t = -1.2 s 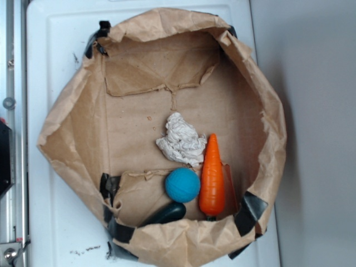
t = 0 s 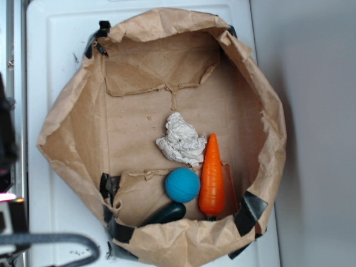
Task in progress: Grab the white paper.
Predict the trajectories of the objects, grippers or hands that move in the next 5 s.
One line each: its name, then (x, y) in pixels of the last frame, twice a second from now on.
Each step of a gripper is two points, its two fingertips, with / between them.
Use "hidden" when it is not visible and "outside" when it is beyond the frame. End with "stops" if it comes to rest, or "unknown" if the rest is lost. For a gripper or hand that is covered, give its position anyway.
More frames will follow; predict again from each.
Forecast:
crumpled white paper: (181, 141) hidden (181, 141) (181, 141) (181, 141) (181, 141) (181, 141) hidden hidden (157, 145) (157, 145)
blue ball: (182, 185) hidden (182, 185) (182, 185) (182, 185) (182, 185) (182, 185) (180, 185) (176, 192) (190, 197) (193, 199)
orange toy carrot: (212, 180) (212, 180) (212, 180) (212, 180) (212, 180) (212, 180) (212, 180) (212, 180) (212, 180) (218, 178) (220, 177)
black robot gripper: outside outside (195, 179)/(219, 114) (214, 173)/(240, 115) (204, 173)/(234, 116) (191, 166)/(224, 113) (158, 136)/(192, 92) (153, 169)/(185, 128) (146, 184)/(177, 142) (210, 178)/(238, 136) (217, 164)/(247, 123)

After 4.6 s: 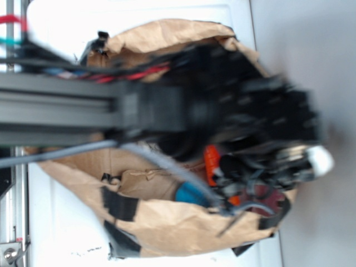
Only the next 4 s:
crumpled white paper: (157, 145) (157, 145) (157, 145) (157, 145) (157, 145) hidden hidden hidden (190, 146)
black robot gripper: (232, 177)/(259, 135) (214, 161)/(244, 120) (195, 145)/(229, 106) (177, 128)/(214, 92) (141, 126)/(180, 89) (136, 154)/(172, 116) (119, 168)/(154, 133) (148, 174)/(182, 138) (196, 175)/(231, 138)

